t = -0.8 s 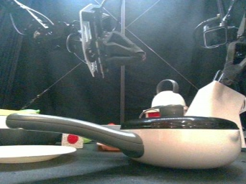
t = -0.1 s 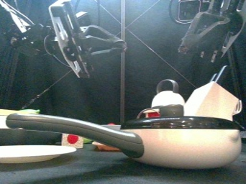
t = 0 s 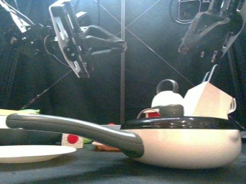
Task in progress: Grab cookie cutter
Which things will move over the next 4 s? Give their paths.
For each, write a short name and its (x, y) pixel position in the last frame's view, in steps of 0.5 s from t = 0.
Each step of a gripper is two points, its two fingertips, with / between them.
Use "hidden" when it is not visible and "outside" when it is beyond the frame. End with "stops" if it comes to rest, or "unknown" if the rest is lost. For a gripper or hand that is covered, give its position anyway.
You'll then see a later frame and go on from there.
left gripper: (126, 45)/(125, 49) (116, 39)/(116, 43) (106, 37)/(105, 41) (86, 45)/(85, 49) (77, 46)/(76, 50) (74, 41)/(77, 51) (72, 40)/(77, 54) (71, 41)/(76, 57) (71, 42)/(76, 58)
right gripper: (180, 50)/(184, 51) (161, 46)/(165, 47) (152, 61)/(155, 63) (147, 70)/(153, 73) (145, 82)/(154, 85) (144, 97)/(155, 100) (142, 110)/(154, 112) (141, 120)/(155, 122) (143, 121)/(152, 123)

